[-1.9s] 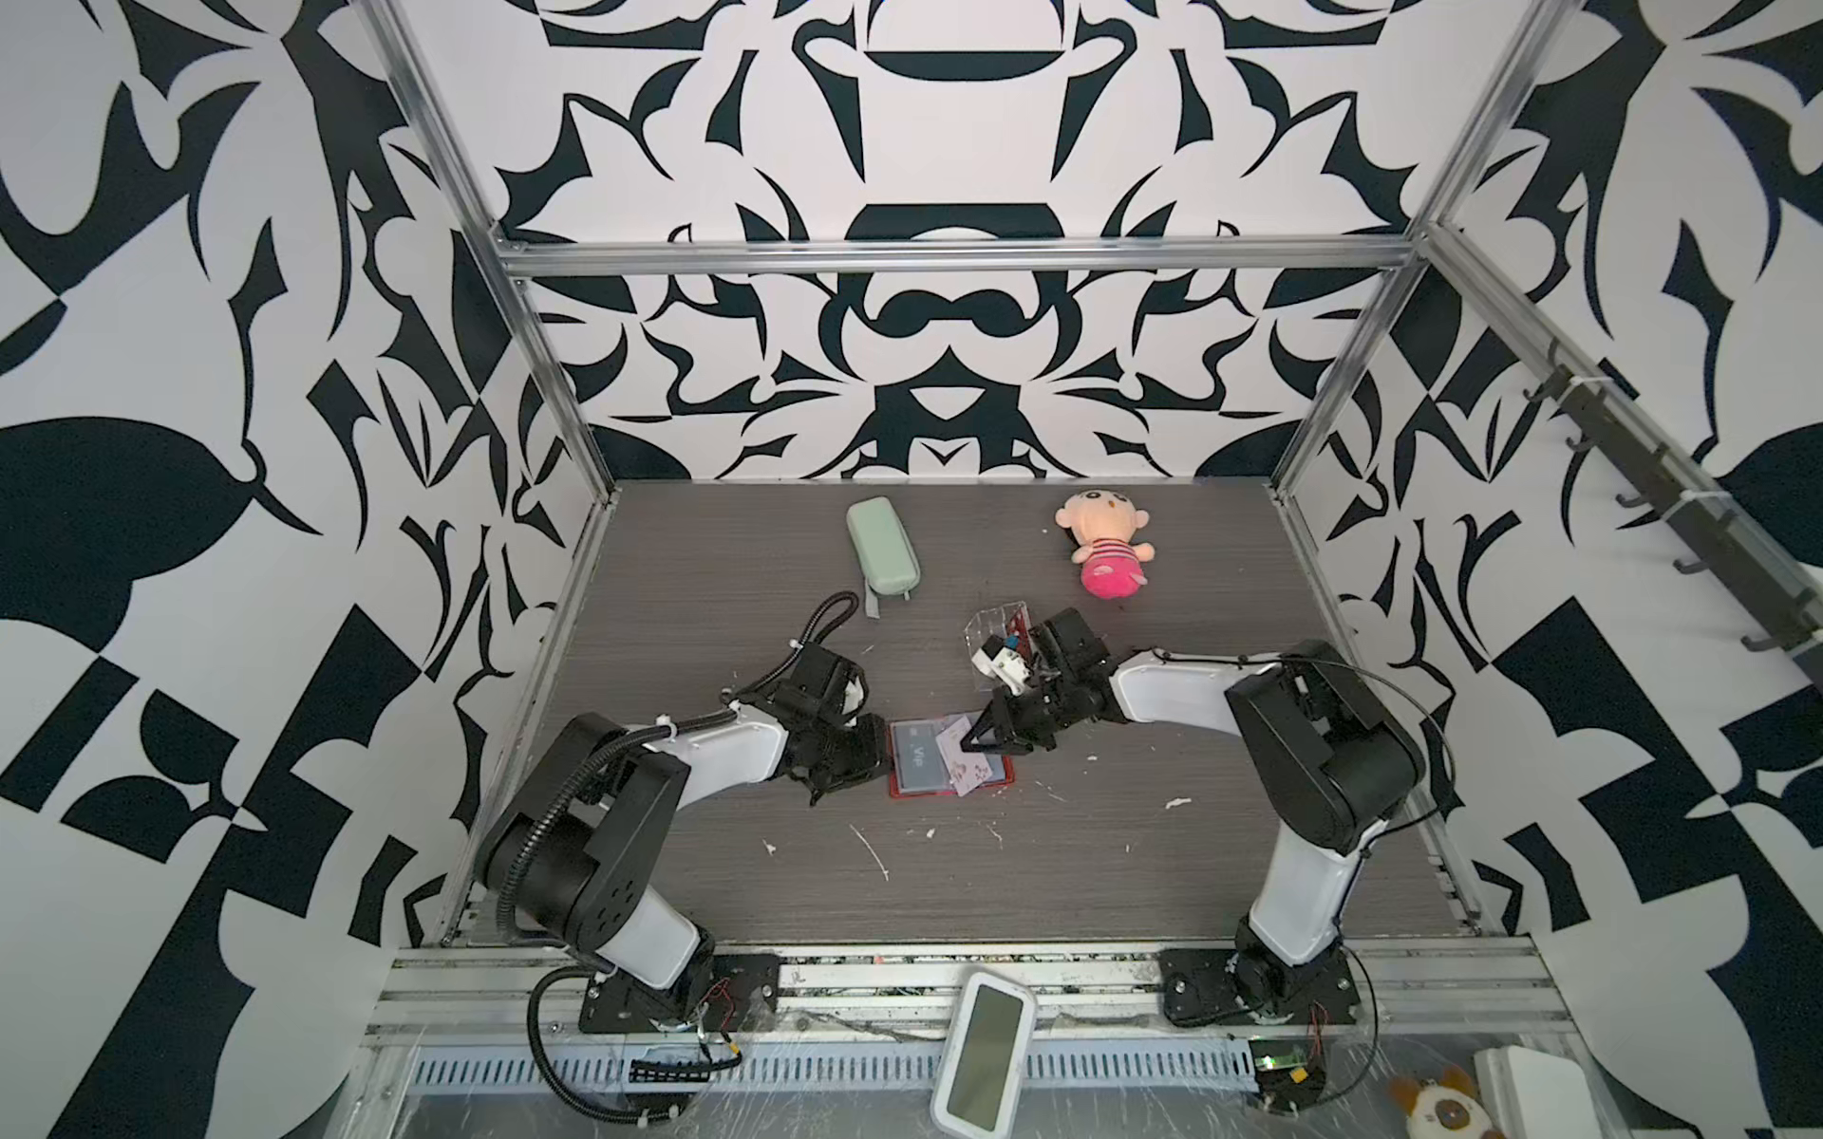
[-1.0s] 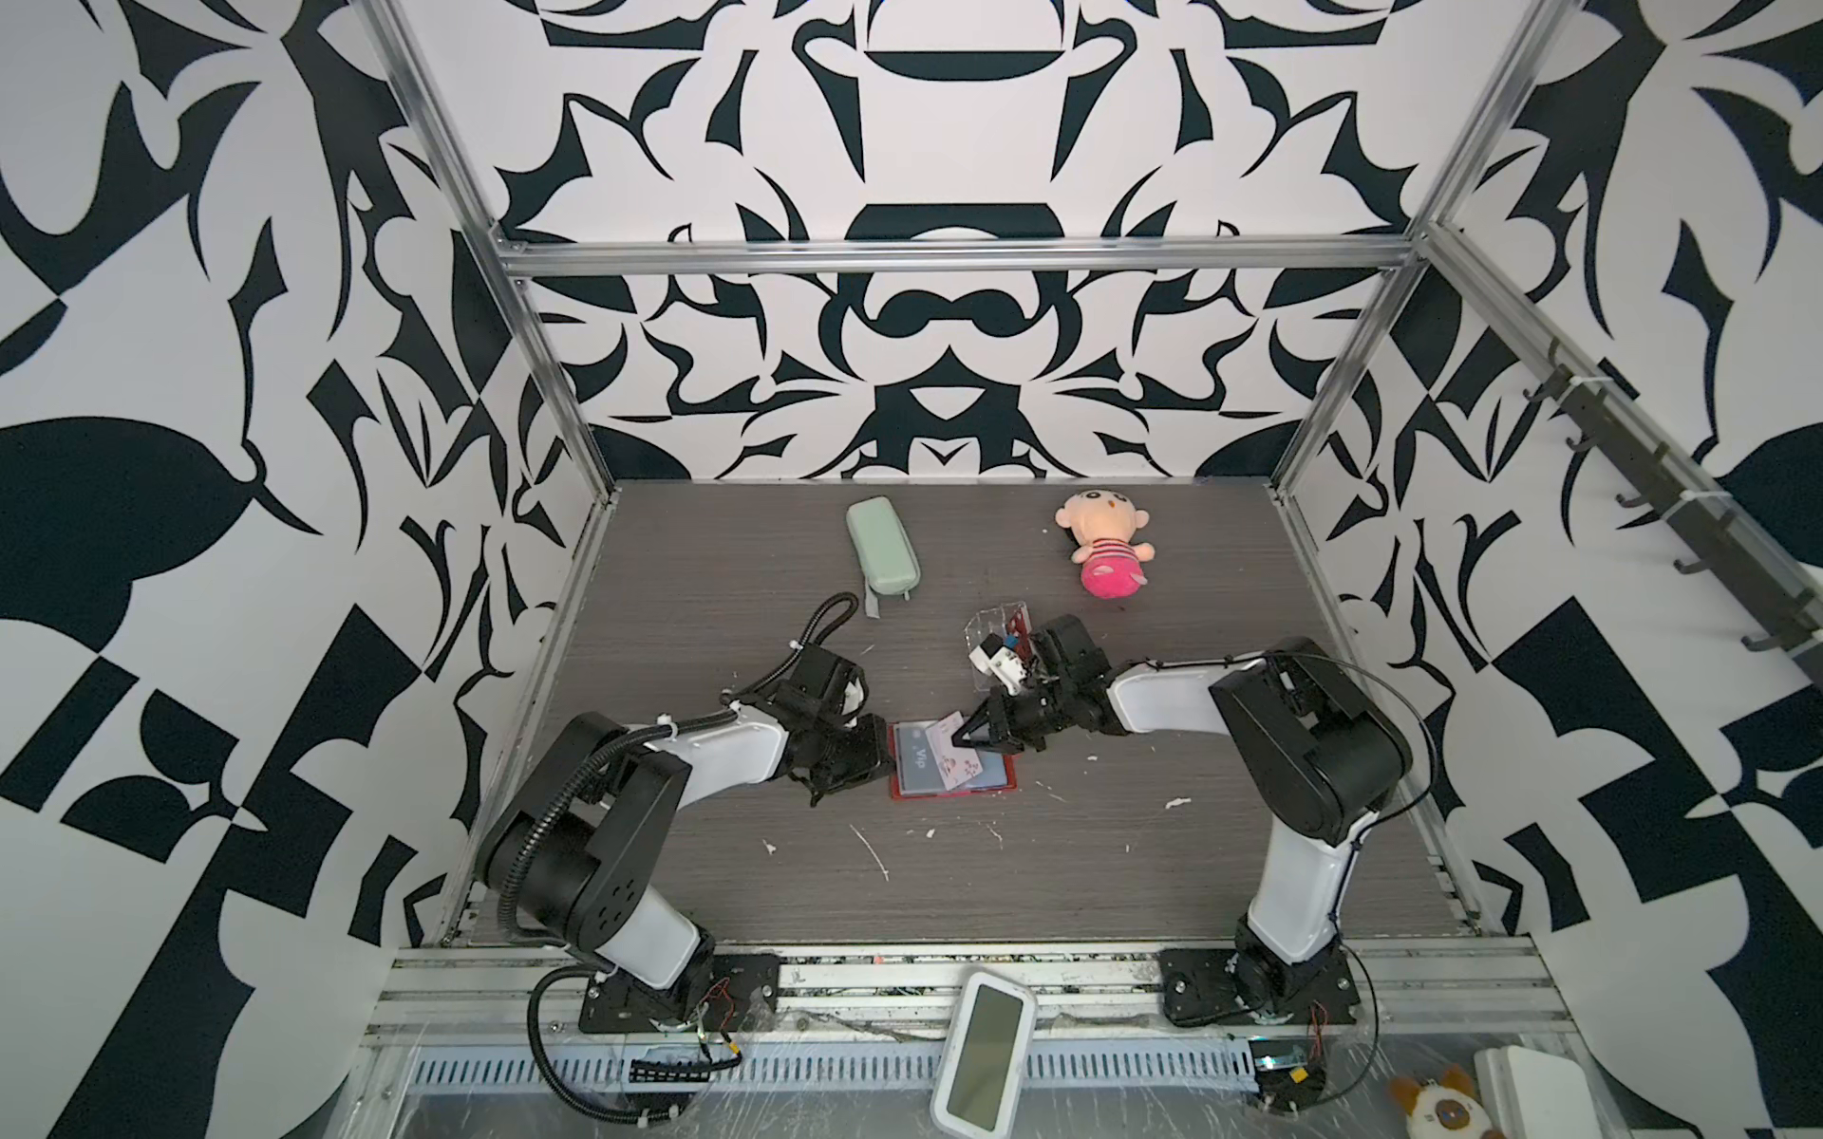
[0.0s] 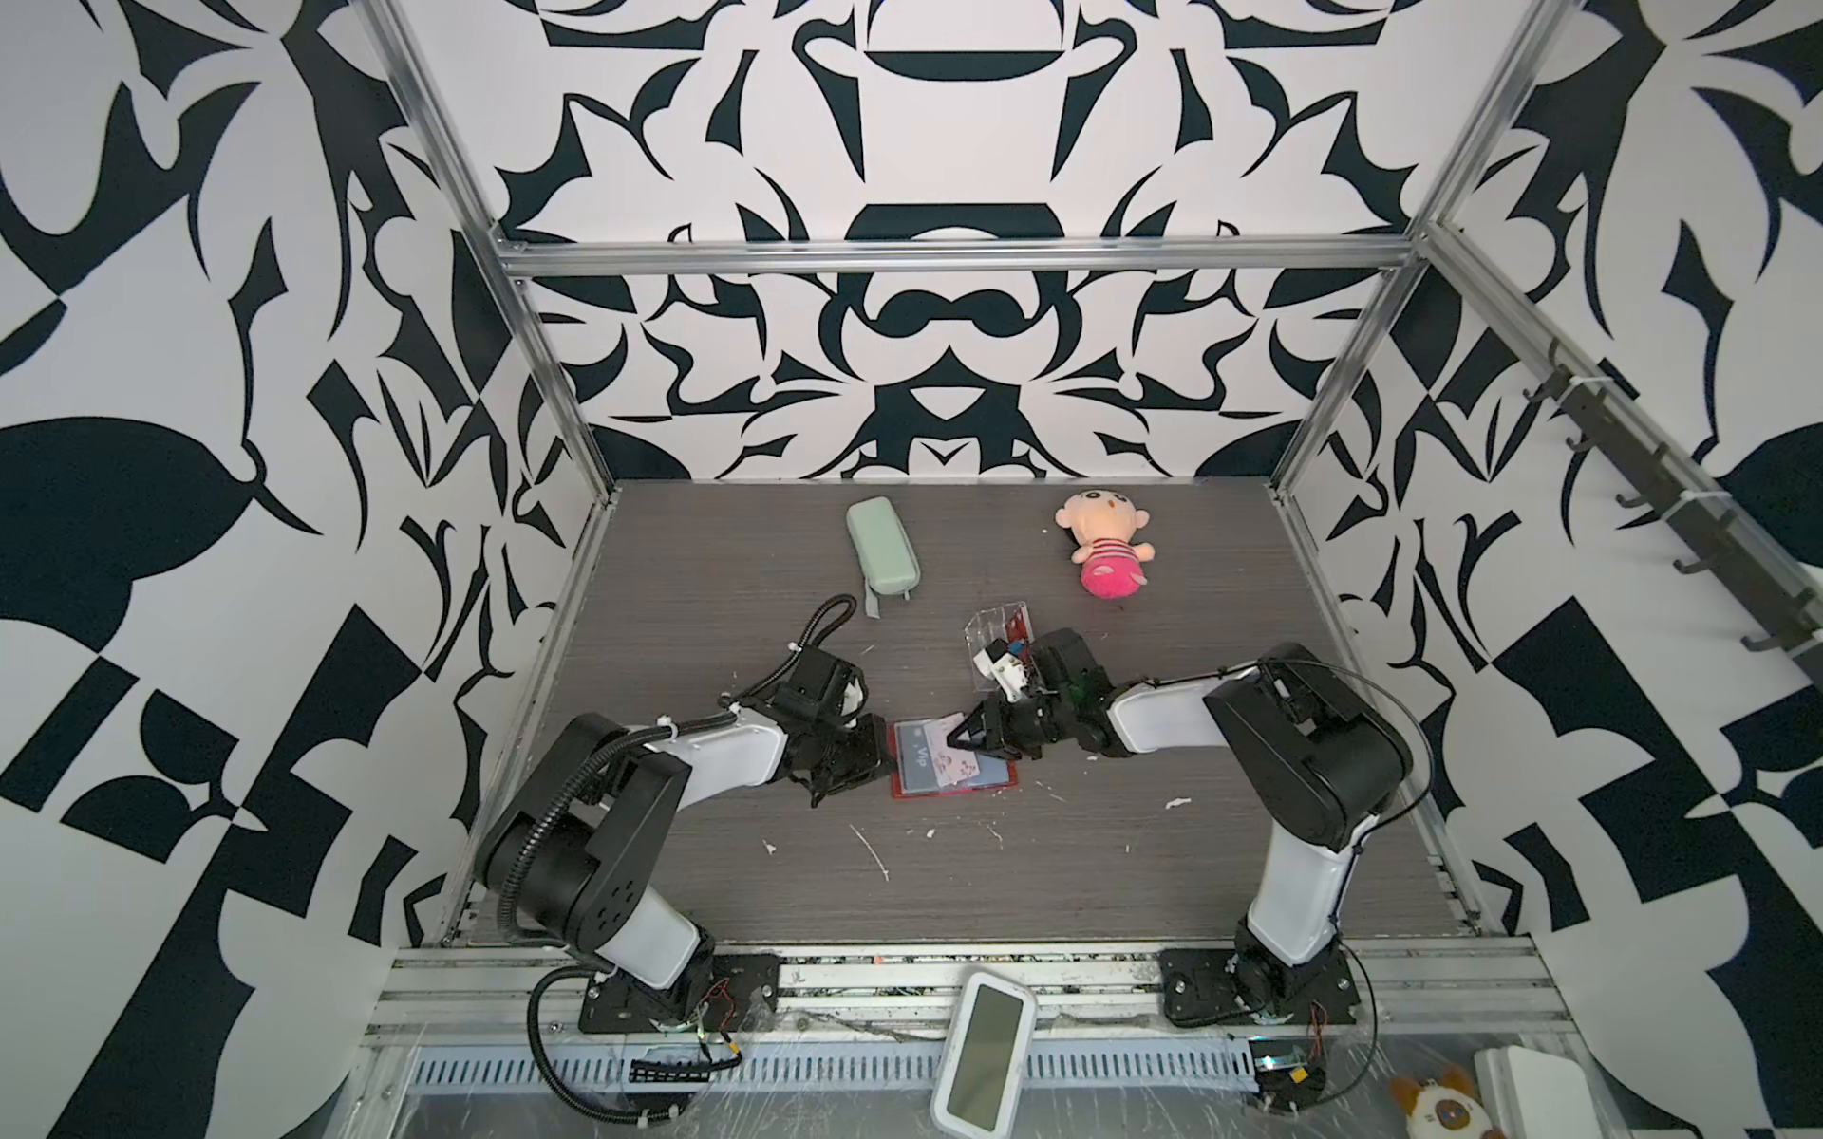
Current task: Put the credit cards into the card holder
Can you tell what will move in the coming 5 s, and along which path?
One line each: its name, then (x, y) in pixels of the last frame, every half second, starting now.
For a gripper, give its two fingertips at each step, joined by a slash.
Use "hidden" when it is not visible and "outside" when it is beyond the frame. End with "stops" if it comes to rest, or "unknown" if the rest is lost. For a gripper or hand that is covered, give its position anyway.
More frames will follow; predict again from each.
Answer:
pale pink credit card: (951, 749) (951, 751) (951, 752) (945, 752) (929, 754) (920, 757) stops
robot's right gripper: (948, 742)/(954, 745) (960, 742)/(983, 741) (980, 740)/(981, 740) (974, 751)/(974, 751) (952, 759)/(952, 759) (962, 749)/(967, 748) (989, 738)/(1012, 730) (999, 750)/(1005, 748) (995, 752)/(996, 752) stops

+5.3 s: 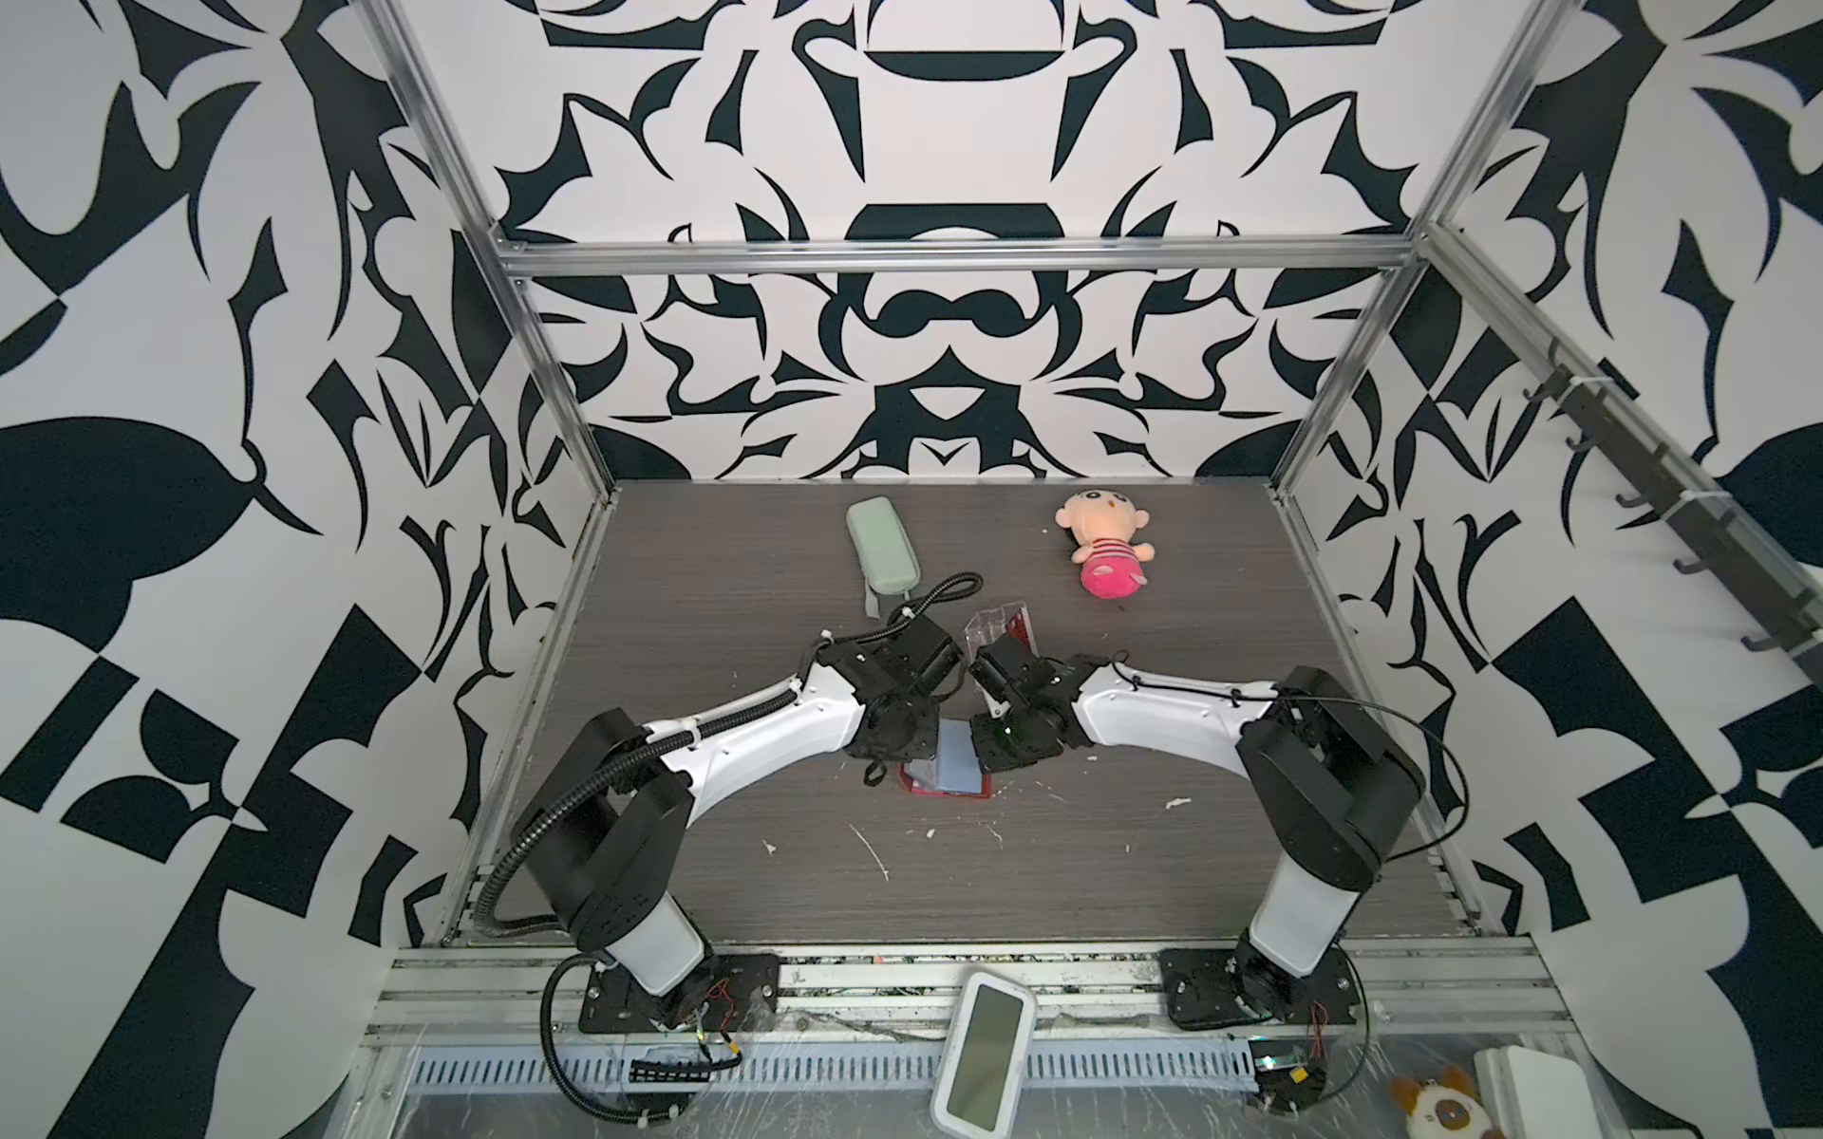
robot's left gripper: (908, 740)/(909, 740) (925, 735)/(926, 735) (948, 734)/(951, 734) (961, 742)/(979, 740) (969, 755)/(985, 753) (969, 758)/(981, 756) (967, 757)/(977, 755) (966, 757)/(976, 755) (965, 756)/(977, 754) (969, 736)/(987, 734) (975, 746)/(988, 744)
robot's right gripper: (989, 755)/(990, 755) (993, 754)/(994, 754) (999, 753)/(1000, 753) (1014, 745)/(1014, 745) (1003, 741)/(1003, 741) (982, 746)/(990, 746) (971, 731)/(995, 732) (1018, 726)/(1036, 729) (1000, 743)/(1018, 747) stops

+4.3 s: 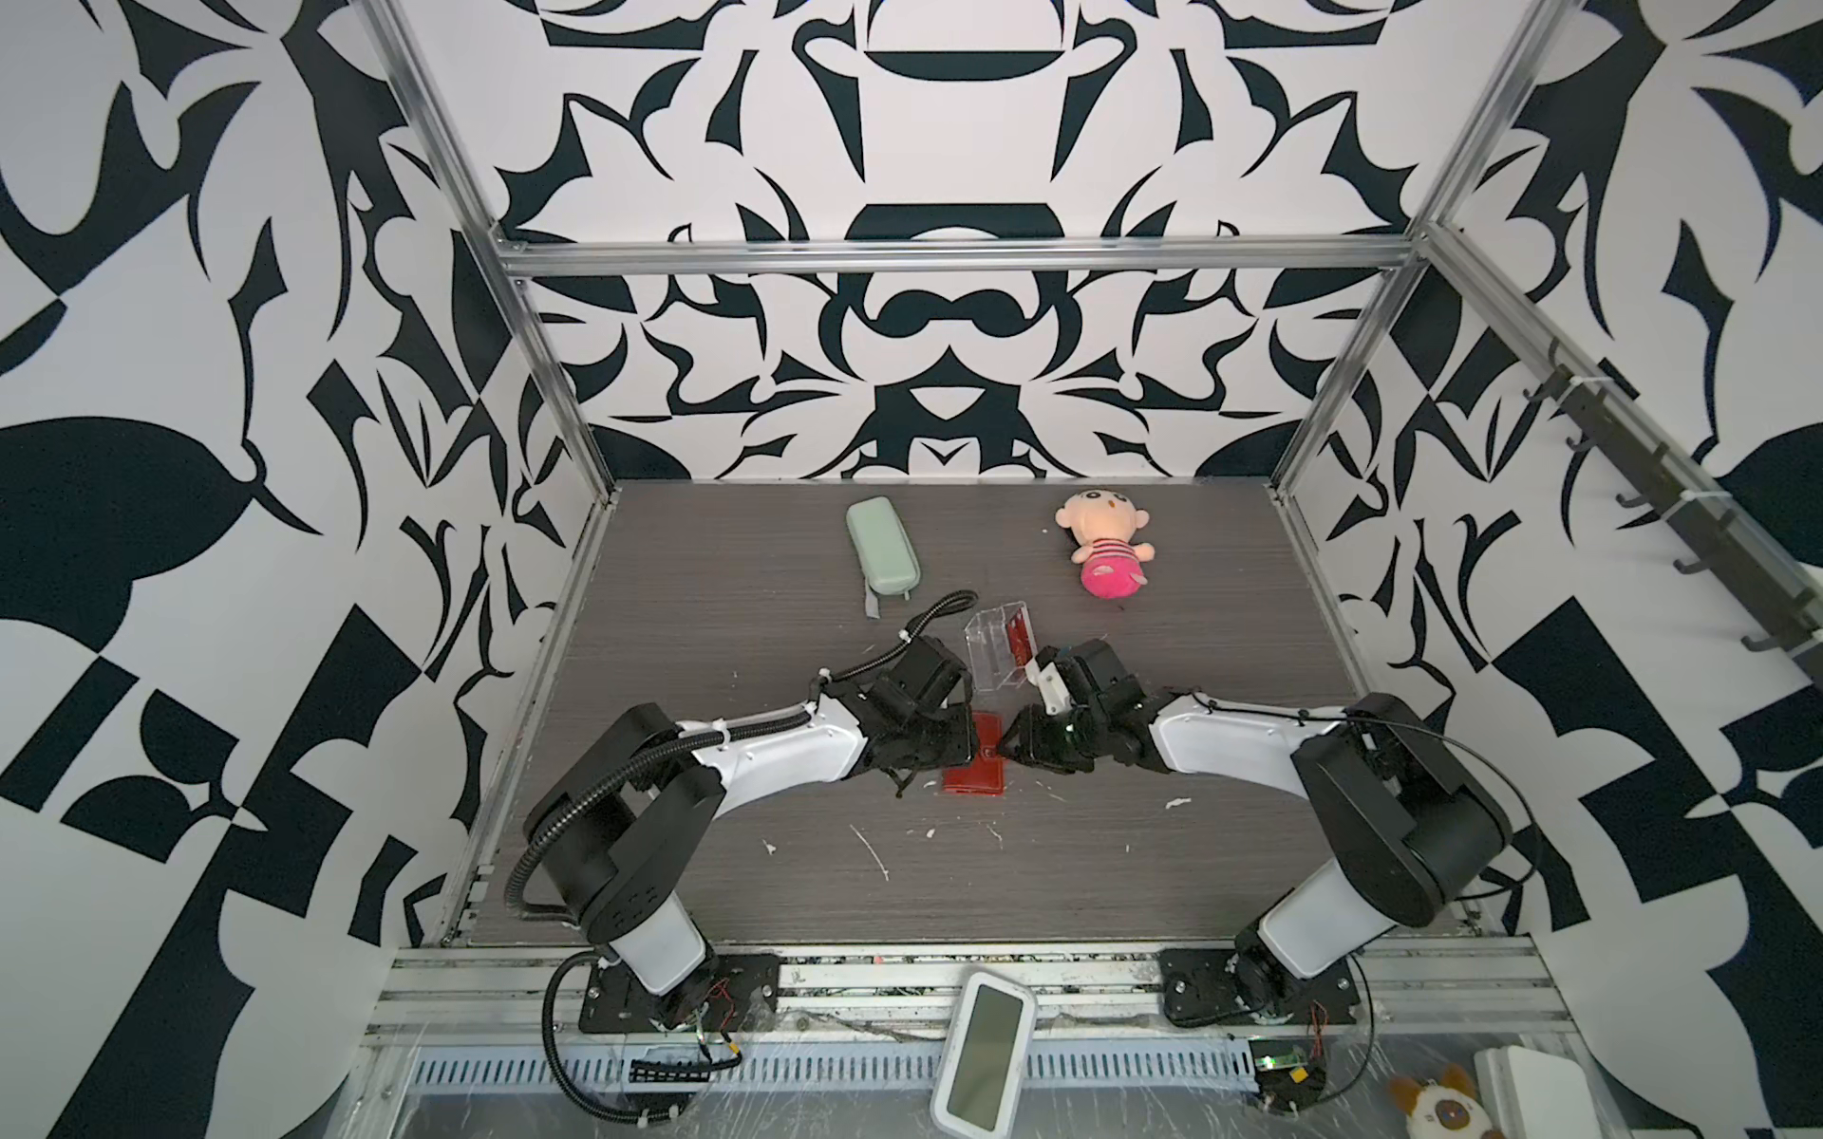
robot's right gripper: (998, 749)/(1015, 753) (996, 749)/(1013, 753) (994, 749)/(1010, 752) (996, 750)/(1012, 753) (998, 751)/(1014, 755) (988, 756)/(1005, 758) (988, 755)/(1003, 756) (988, 755)/(1002, 756) (989, 754)/(1003, 755) (988, 732)/(988, 732) (981, 738)/(981, 738)

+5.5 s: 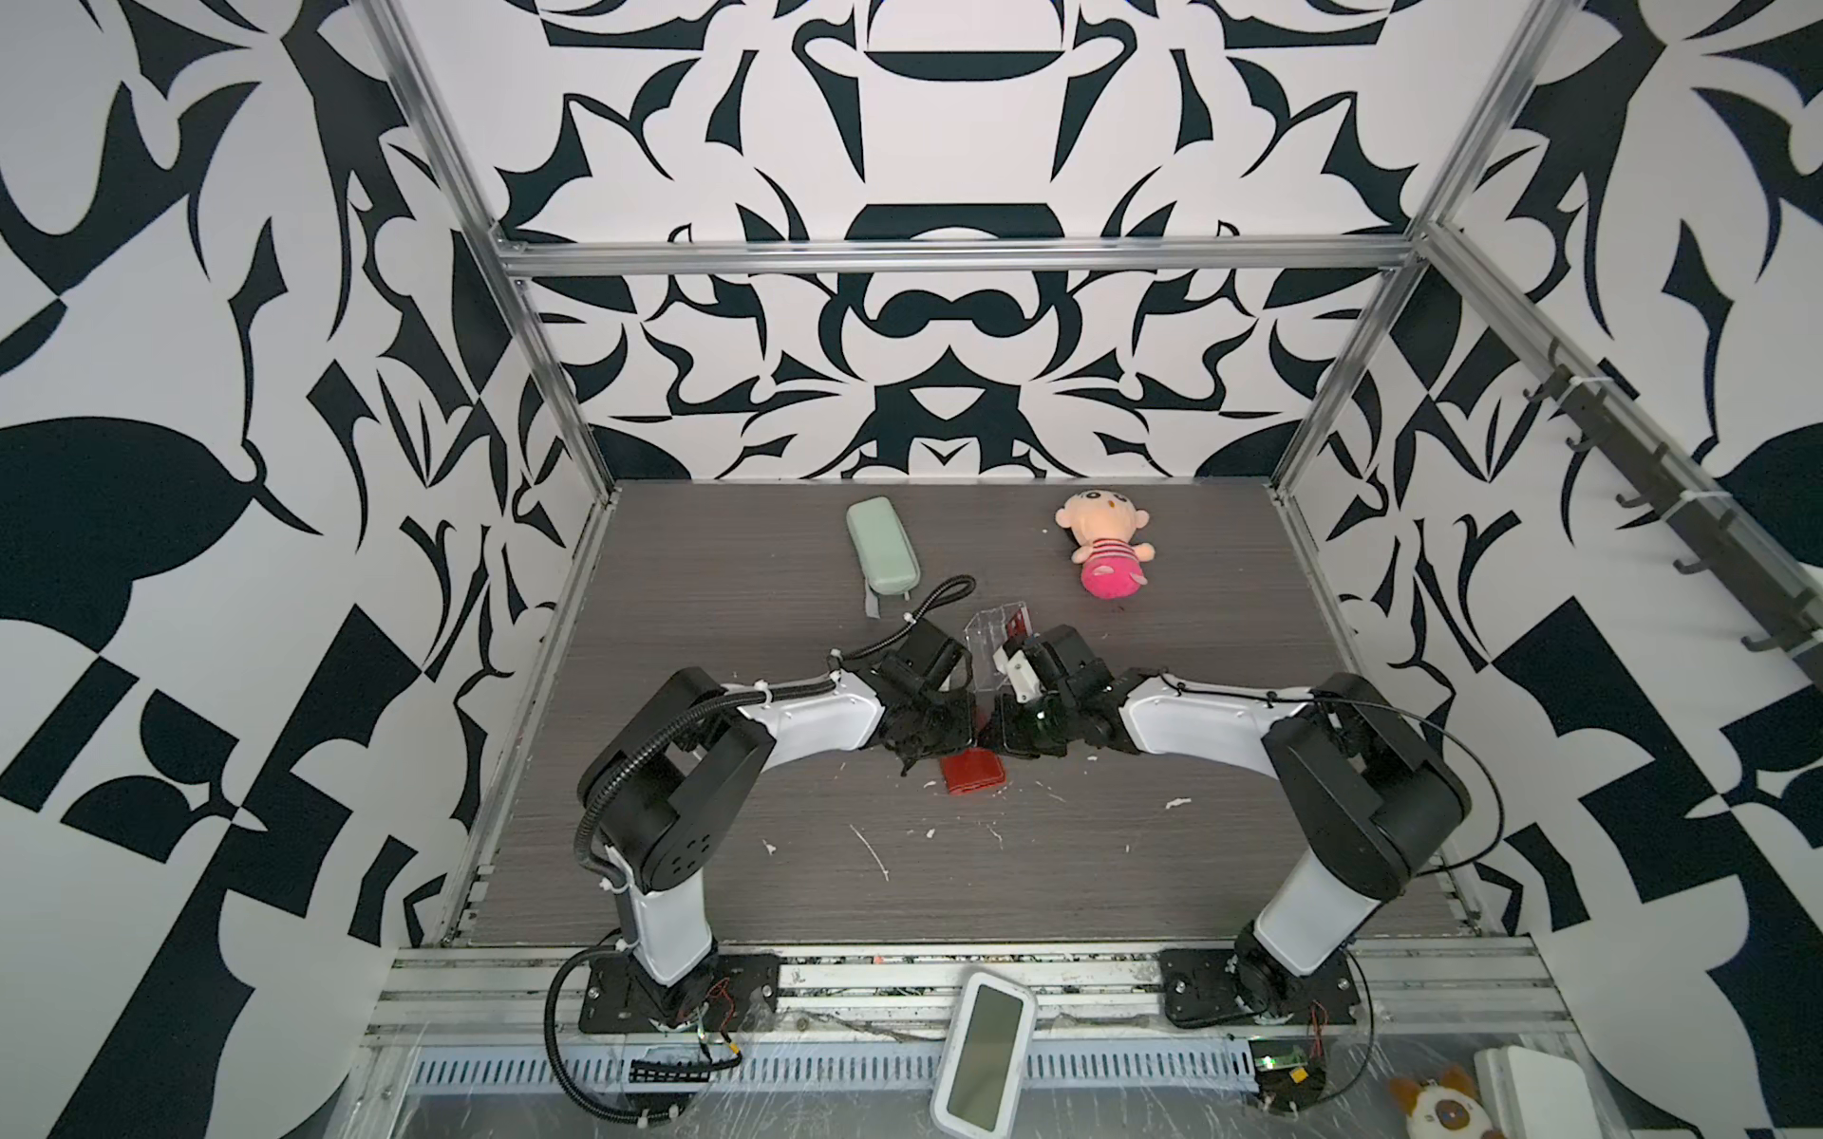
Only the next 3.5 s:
robot's left gripper: (974, 740)/(974, 740) (968, 742)/(977, 741) (907, 675)/(948, 676) (767, 624)/(815, 623) (676, 623)/(733, 615) (619, 655)/(689, 632) (644, 663)/(713, 643) (651, 652)/(720, 635)
robot's right gripper: (979, 743)/(979, 743) (986, 737)/(995, 738) (1065, 698)/(1087, 697) (1154, 649)/(1180, 647) (1225, 657)/(1257, 659) (1218, 664)/(1259, 670) (1196, 654)/(1238, 661) (1174, 663)/(1222, 668)

